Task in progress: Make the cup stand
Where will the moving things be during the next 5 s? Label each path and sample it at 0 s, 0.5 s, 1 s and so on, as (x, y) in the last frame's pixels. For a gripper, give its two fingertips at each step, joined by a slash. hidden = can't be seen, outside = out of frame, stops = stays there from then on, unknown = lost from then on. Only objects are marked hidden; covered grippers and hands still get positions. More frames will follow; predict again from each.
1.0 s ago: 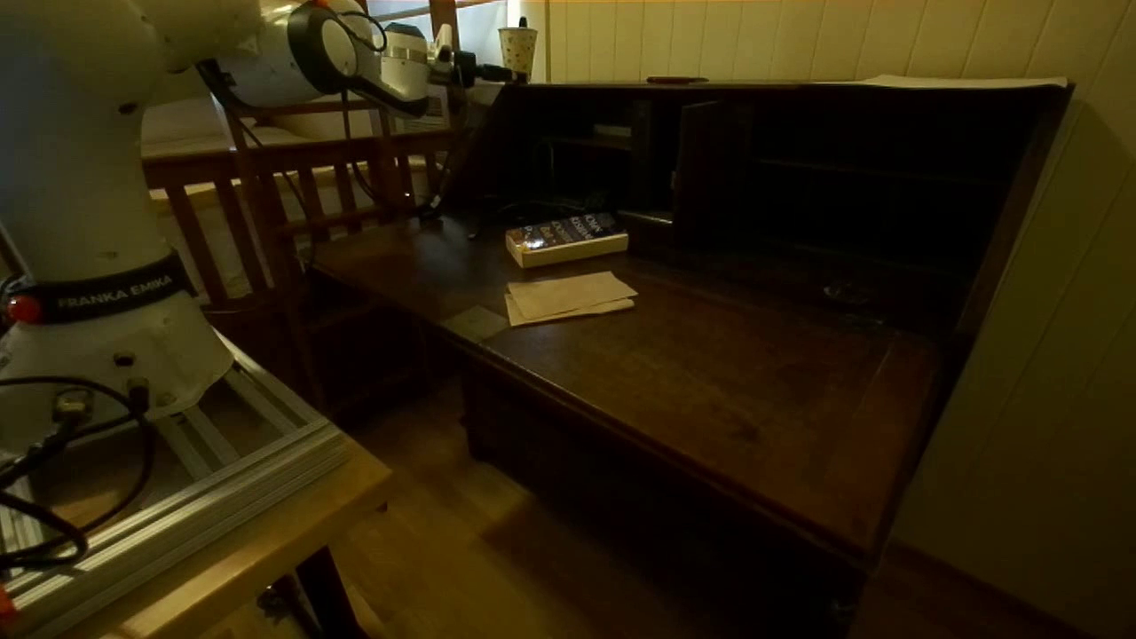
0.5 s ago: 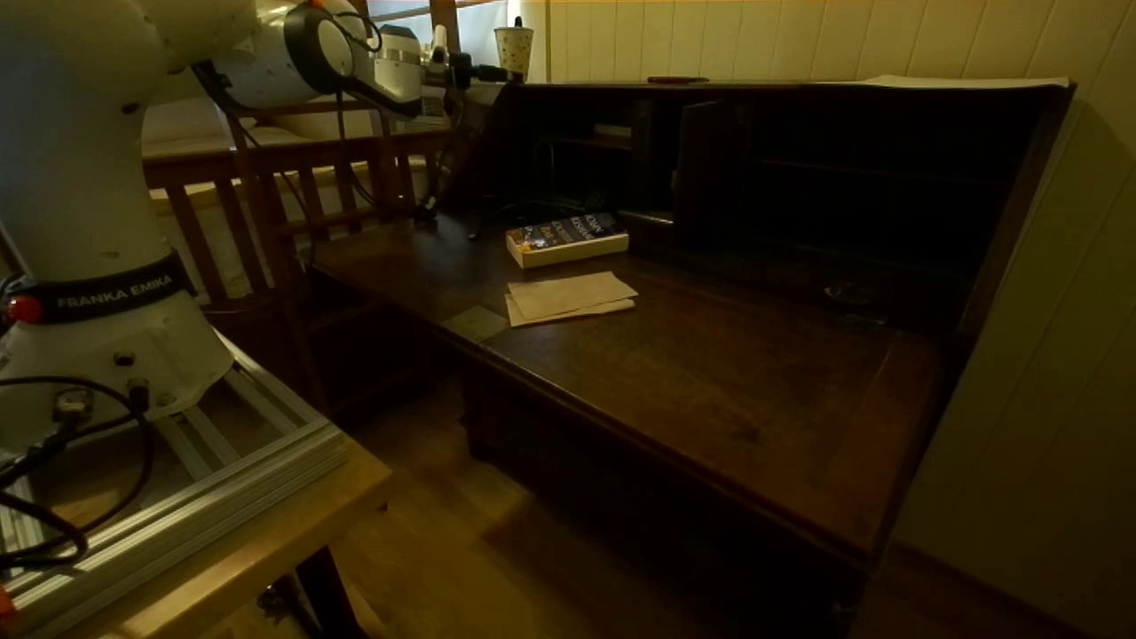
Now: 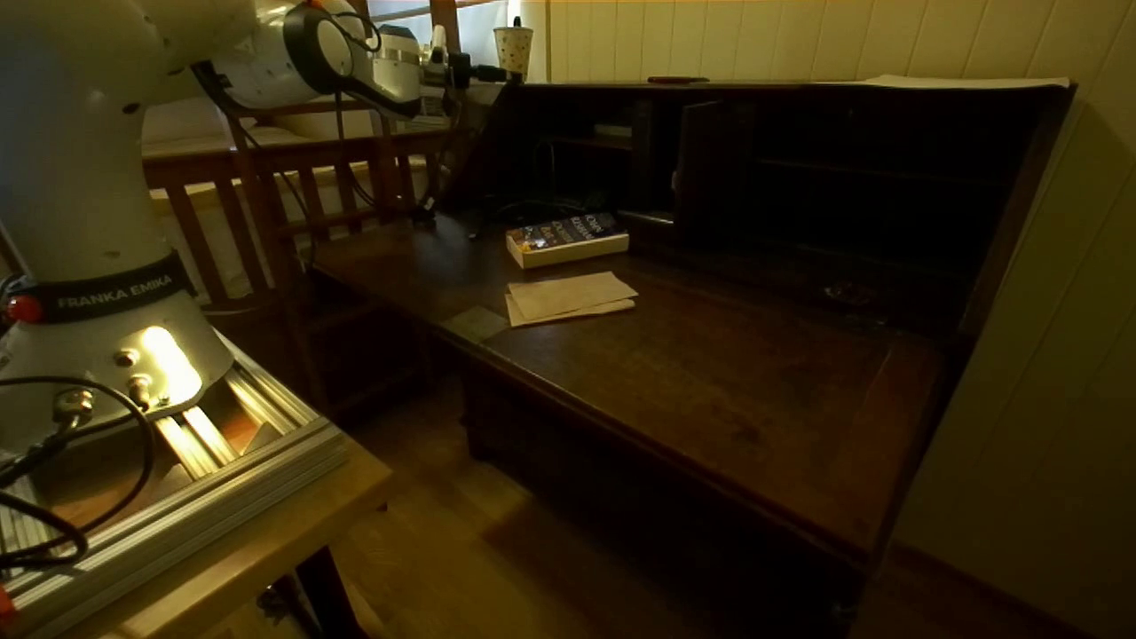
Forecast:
patterned paper cup: (513, 53) (515, 53) (521, 47) (531, 37) (531, 40) (529, 42) (526, 44) (524, 47) stops
gripper: (541, 76)/(540, 76) (541, 76)/(540, 76) (549, 71)/(552, 72) (553, 62)/(562, 64) (556, 62)/(560, 63) (565, 64)/(563, 64) (551, 66)/(549, 64) (552, 70)/(550, 66) stops

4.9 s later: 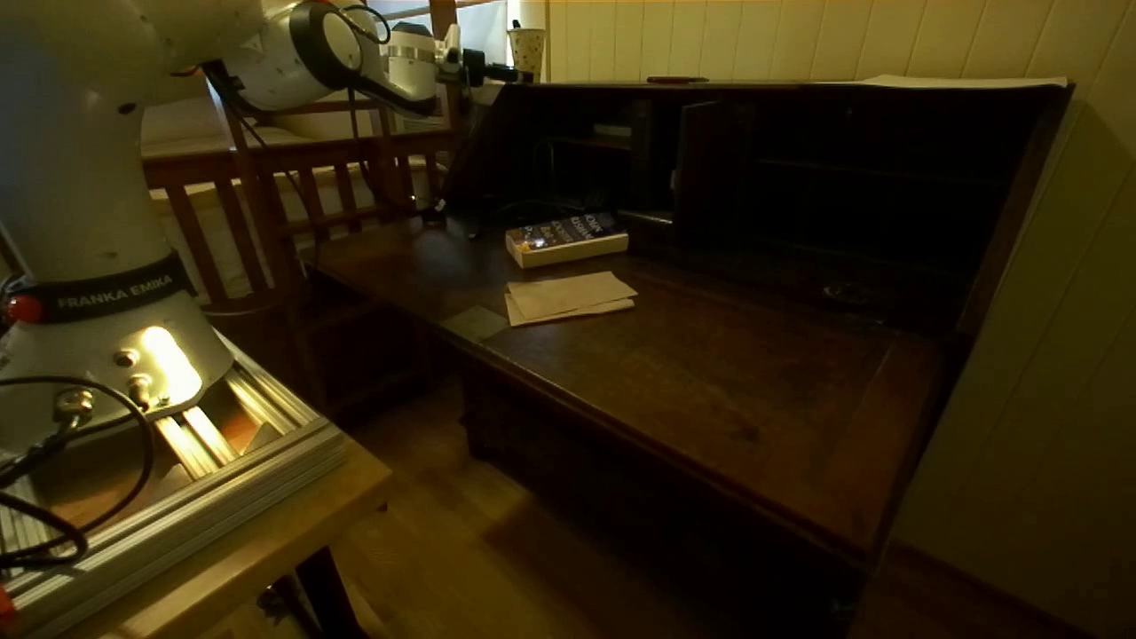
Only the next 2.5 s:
gripper: (552, 76)/(549, 73) (547, 77)/(547, 75) (538, 77)/(536, 76) (515, 75)/(511, 76) (495, 23)/(486, 33) outside

